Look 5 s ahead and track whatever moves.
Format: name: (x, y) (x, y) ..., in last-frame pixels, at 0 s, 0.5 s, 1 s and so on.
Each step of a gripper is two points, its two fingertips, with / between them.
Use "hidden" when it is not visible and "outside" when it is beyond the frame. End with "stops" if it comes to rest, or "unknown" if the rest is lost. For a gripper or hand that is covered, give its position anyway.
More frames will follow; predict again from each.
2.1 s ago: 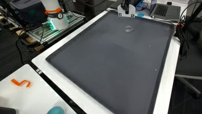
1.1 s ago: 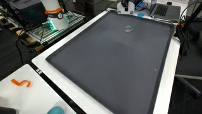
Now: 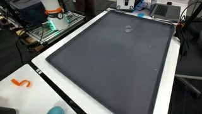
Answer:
white scraper with markers: (125, 3) (128, 1) hidden hidden (137, 4) (135, 9) (133, 15) (131, 21) (132, 24) (133, 26) (133, 26)
gripper: (126, 5)/(126, 5) outside outside outside (138, 1)/(139, 0) (136, 13)/(136, 13) (132, 21)/(132, 21) (131, 24)/(131, 23) (132, 25)/(133, 25) (133, 27)/(133, 27) (133, 28)/(133, 28)

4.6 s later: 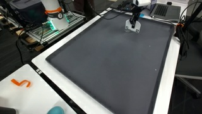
white scraper with markers: (133, 26) (133, 26) (132, 26) (131, 26) (130, 26) (128, 26) (127, 26) (127, 27) (129, 27) stops
gripper: (133, 28)/(133, 28) (133, 28)/(133, 28) (132, 28)/(132, 28) (131, 28)/(131, 28) (130, 28)/(130, 28) (128, 28)/(128, 28) (127, 29)/(127, 28) (127, 29)/(128, 29) (129, 29)/(129, 29) stops

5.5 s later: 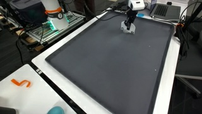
white scraper with markers: (128, 28) (126, 28) (125, 28) (127, 24) (129, 20) (133, 13) (136, 7) (136, 7) (138, 6) (139, 4) (141, 3)
gripper: (128, 30)/(128, 29) (126, 30)/(126, 29) (125, 29)/(125, 29) (125, 27)/(126, 27) (129, 23)/(129, 22) (134, 14)/(134, 14) (136, 10)/(137, 9) (137, 9)/(137, 9) (136, 3)/(136, 3) (139, 2)/(139, 2) (142, 4)/(142, 4)

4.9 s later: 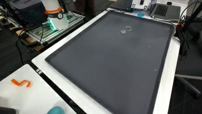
white scraper with markers: (140, 3) (141, 6) (143, 8) (143, 9) (145, 9) (147, 9) (147, 9) (144, 13) (140, 16) (136, 18) (132, 18)
gripper: (142, 4)/(142, 4) (143, 7)/(143, 7) (144, 10)/(144, 10) (144, 11)/(144, 11) (145, 11)/(145, 11) (147, 11)/(147, 11) (148, 10)/(149, 10) (148, 14)/(148, 14) (141, 18)/(142, 18) (136, 21)/(136, 21) (132, 22)/(132, 21)

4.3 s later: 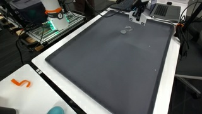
white scraper with markers: (138, 18) (133, 18) (129, 18) (125, 18) (123, 18) (122, 18) (122, 16) hidden hidden hidden hidden
gripper: (138, 20)/(138, 20) (133, 22)/(133, 21) (129, 20)/(130, 20) (126, 20)/(126, 19) (123, 20)/(124, 20) (123, 20)/(123, 19) (123, 18)/(123, 18) (123, 16)/(124, 15) (125, 7)/(125, 6) outside outside

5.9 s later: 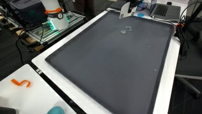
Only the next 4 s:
white scraper with markers: (128, 10) (126, 16) (124, 21) (122, 25) (123, 26) (123, 28) (122, 29) stops
gripper: (129, 13)/(129, 12) (125, 21)/(125, 21) (123, 25)/(123, 25) (124, 26)/(123, 26) (125, 27)/(124, 27) (125, 28)/(125, 28) (124, 29)/(124, 29) stops

